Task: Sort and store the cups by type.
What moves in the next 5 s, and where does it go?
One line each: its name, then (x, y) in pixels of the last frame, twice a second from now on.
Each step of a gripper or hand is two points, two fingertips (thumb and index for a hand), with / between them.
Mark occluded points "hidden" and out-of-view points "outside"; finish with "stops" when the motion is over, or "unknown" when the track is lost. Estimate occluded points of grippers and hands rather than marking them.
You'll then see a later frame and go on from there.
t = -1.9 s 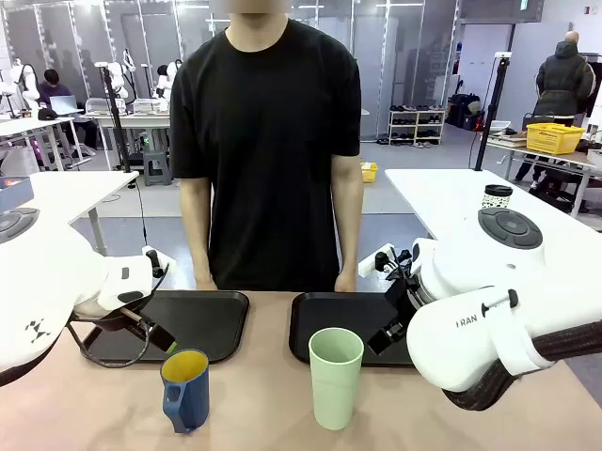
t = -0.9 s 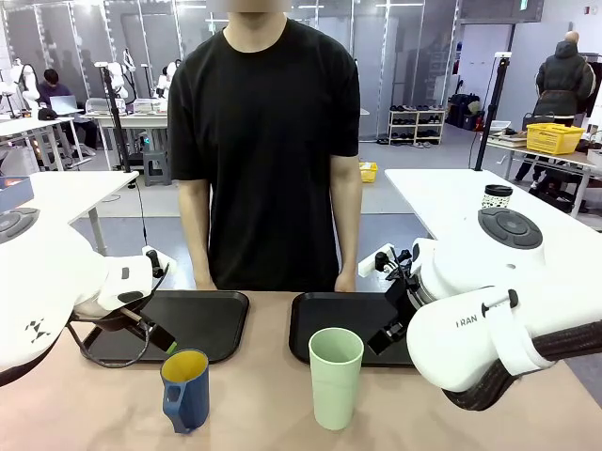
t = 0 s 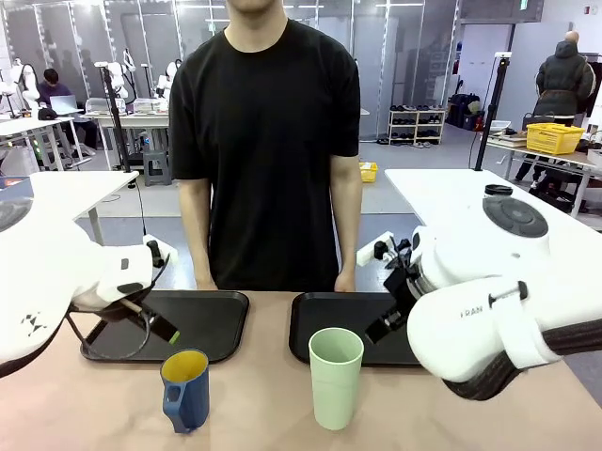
hand on the left: (217, 300)/(210, 312) (217, 300)/(210, 312) (217, 300)/(210, 312) (217, 300)/(210, 312) (217, 300)/(210, 312) (217, 300)/(209, 312) (215, 300)/(207, 312) (208, 300)/(201, 312) (202, 300)/(194, 312) (198, 300)/(190, 312) (206, 300)/(198, 312)
hand on the right: (335, 297)/(341, 309) (335, 297)/(341, 309) (335, 297)/(341, 309) (334, 297)/(340, 309) (334, 297)/(340, 309) (334, 297)/(340, 309) (330, 293)/(338, 307) (316, 276)/(329, 296) (301, 258)/(320, 284) (291, 246)/(313, 277) (295, 253)/(314, 286)
robot's left gripper: (175, 334)/(145, 313) (173, 279)/(140, 254) (172, 275)/(138, 249) (137, 290)/(102, 272) (100, 325)/(64, 314) (105, 320)/(69, 309) stops
robot's right gripper: (404, 309)/(372, 332) (430, 236)/(388, 259) (436, 232)/(392, 259) (465, 259)/(424, 281) (480, 312)/(442, 326) (480, 306)/(441, 319) (480, 307)/(441, 321) (480, 307)/(441, 321) (480, 307)/(441, 321) (480, 307)/(441, 321) (469, 303)/(439, 327)

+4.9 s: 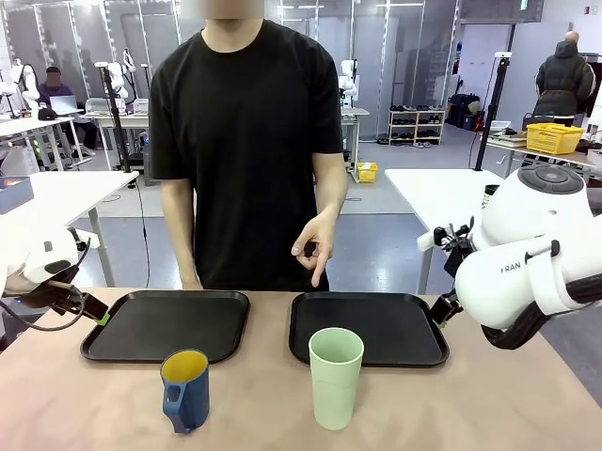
hand on the left: (204, 300)/(197, 312) (212, 300)/(204, 312) (214, 300)/(207, 312) stops
robot's right gripper: (474, 304)/(439, 322) (473, 303)/(471, 342) (475, 304)/(483, 344) (448, 322)/(462, 361) (427, 338)/(443, 377) (418, 353)/(437, 392) (401, 355)/(418, 395) (385, 344)/(401, 382) (385, 344)/(401, 382) (372, 352)/(390, 390) (355, 358)/(374, 396)

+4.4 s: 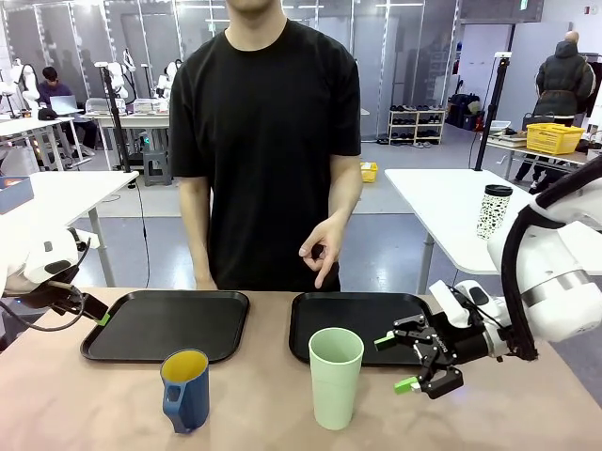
light green cup: (336, 377) (336, 377) (336, 377) (331, 378) (328, 379) (328, 379) (325, 379) (325, 380) (328, 360) (341, 329) (343, 325)
hand on the right: (302, 254)/(317, 287) (299, 255)/(314, 287) (297, 255)/(312, 288) (296, 256)/(311, 289) (296, 257)/(312, 290) (297, 257)/(312, 291) (297, 258)/(313, 291) (298, 258)/(314, 291) (331, 285)/(340, 296) (337, 288)/(344, 298) (337, 288)/(343, 298)
robot's right gripper: (377, 349)/(394, 387) (357, 358)/(377, 396) (345, 360)/(365, 398) (332, 364)/(352, 401) (324, 369)/(344, 406) (313, 368)/(333, 404) (303, 375)/(324, 410) (302, 378)/(320, 408) (305, 359)/(320, 390) (319, 321)/(333, 352) (320, 321)/(333, 352)

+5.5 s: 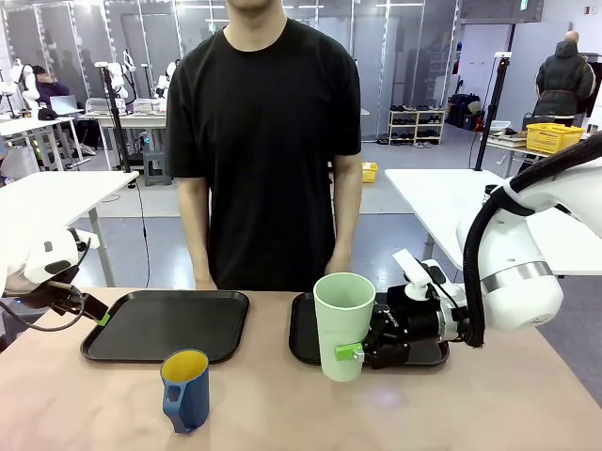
light green cup: (343, 325) (343, 325) (343, 325) (348, 319) (372, 269) (372, 260) (371, 268) (368, 284) (365, 298) stops
hand on the left: (217, 299)/(210, 311) (218, 299)/(211, 311) (211, 297)/(202, 309) (204, 297)/(196, 309) (214, 297)/(207, 309) stops
hand on the right: (326, 275)/(333, 290) (315, 150)/(321, 141) (307, 244)/(325, 274) (305, 245)/(323, 274) (304, 248)/(321, 280) (302, 249)/(317, 282) (300, 249)/(315, 282) (301, 249)/(315, 282) (302, 251)/(316, 282) (310, 262)/(322, 282) (317, 272)/(328, 282)
robot's right gripper: (320, 321)/(333, 352) (320, 321)/(333, 352) (320, 321)/(333, 352) (326, 315)/(338, 345) (356, 267)/(361, 287) (358, 259)/(360, 276) (357, 265)/(358, 281) (354, 282)/(355, 300) (352, 294)/(352, 311) (350, 296)/(350, 314) (353, 300)/(353, 320)

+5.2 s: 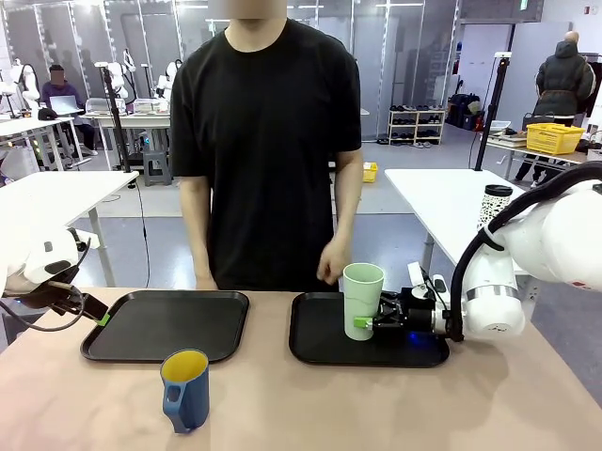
hand on the left: (218, 297)/(211, 309) (219, 297)/(211, 309) (219, 297)/(212, 309) (220, 297)/(213, 309) (221, 296)/(213, 308) (221, 295)/(213, 307) (194, 142)/(181, 139) (212, 231)/(185, 261) (218, 265)/(191, 306) (219, 267)/(194, 308) (225, 271)/(197, 312)
hand on the right: (320, 276)/(330, 282) (325, 281)/(334, 288) (330, 286)/(338, 294) (335, 290)/(341, 301) (335, 290)/(341, 301) (335, 290)/(341, 301) (335, 290)/(341, 301) (327, 288)/(336, 293) (324, 288)/(333, 292) (323, 288)/(331, 293) (333, 291)/(340, 298)
robot's right gripper: (353, 301)/(354, 321) (360, 303)/(361, 322) (380, 307)/(381, 325) (406, 310)/(403, 329) (409, 310)/(406, 330) (409, 311)/(406, 330) (409, 310)/(406, 329) (449, 292)/(448, 319) (506, 303)/(515, 341) (508, 313)/(518, 351) (509, 312)/(520, 350)

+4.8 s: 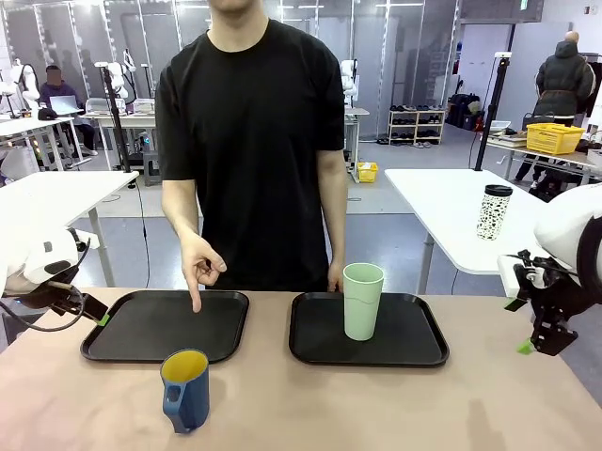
robot's left gripper: (103, 321)/(68, 310) (105, 334)/(87, 308) (64, 377)/(86, 340) (78, 370)/(101, 331) (81, 380)/(107, 340) (115, 384)/(141, 343) (115, 398)/(139, 355) (115, 404)/(138, 360) (116, 398)/(138, 356) (120, 393)/(141, 351) (122, 395)/(143, 354)

